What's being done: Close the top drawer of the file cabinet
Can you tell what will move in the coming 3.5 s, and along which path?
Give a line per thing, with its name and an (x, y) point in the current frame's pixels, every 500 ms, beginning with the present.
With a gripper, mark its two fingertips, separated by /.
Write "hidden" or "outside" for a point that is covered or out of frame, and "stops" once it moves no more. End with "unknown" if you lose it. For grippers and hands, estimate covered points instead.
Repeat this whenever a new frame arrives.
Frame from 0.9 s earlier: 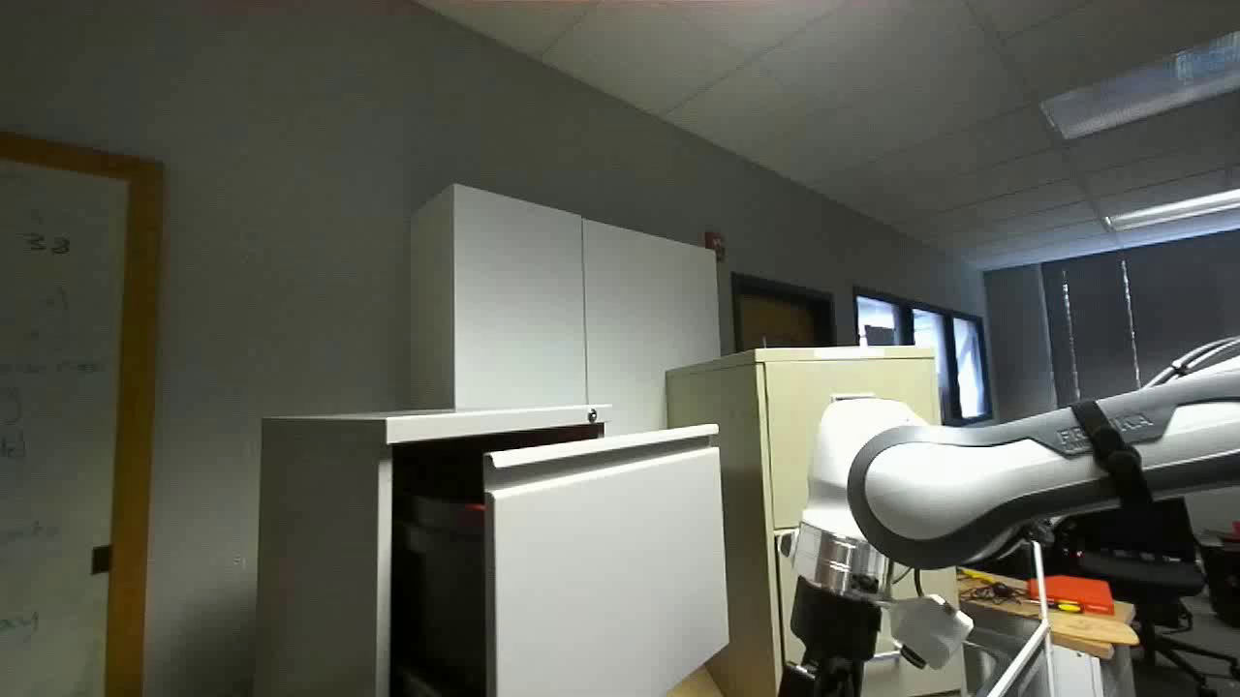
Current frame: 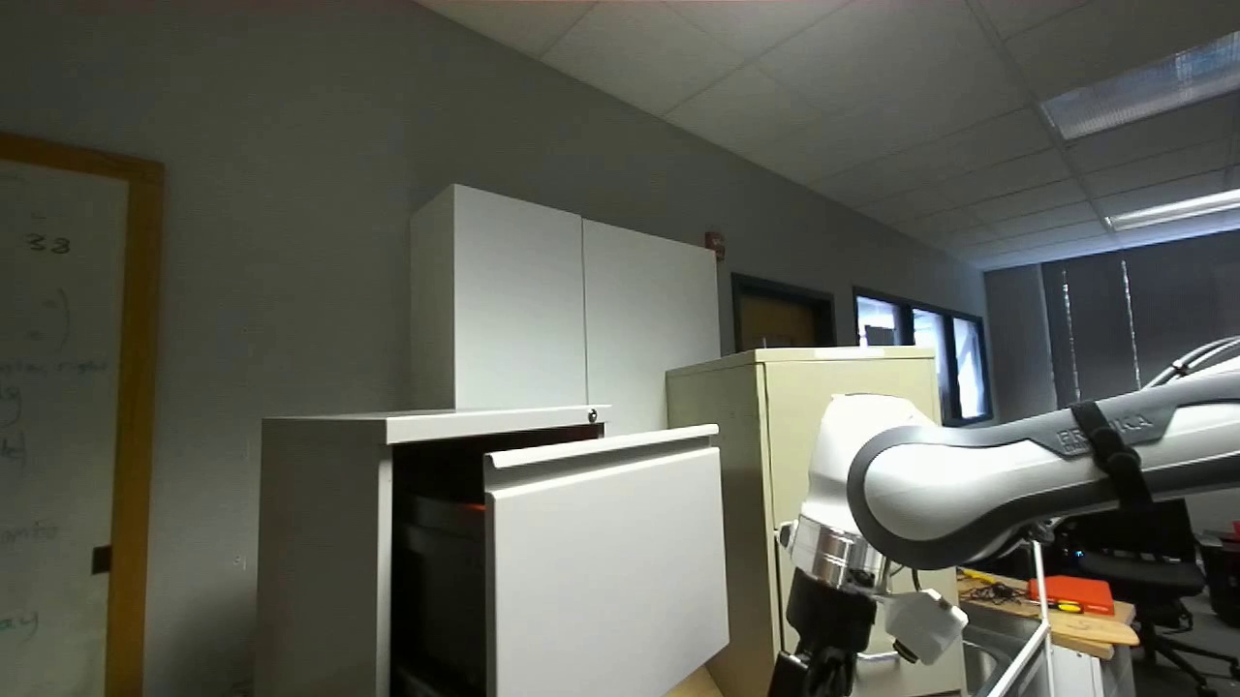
light grey cabinet drawer: (564, 562) (564, 562) (564, 562) (561, 562) (550, 562) (534, 562) (517, 562) (499, 560)
gripper: outside (768, 639)/(734, 658) (716, 516)/(703, 520) (681, 447)/(680, 447) (652, 442)/(651, 442) (609, 455)/(609, 455) (574, 454)/(574, 454) (550, 453)/(550, 452)

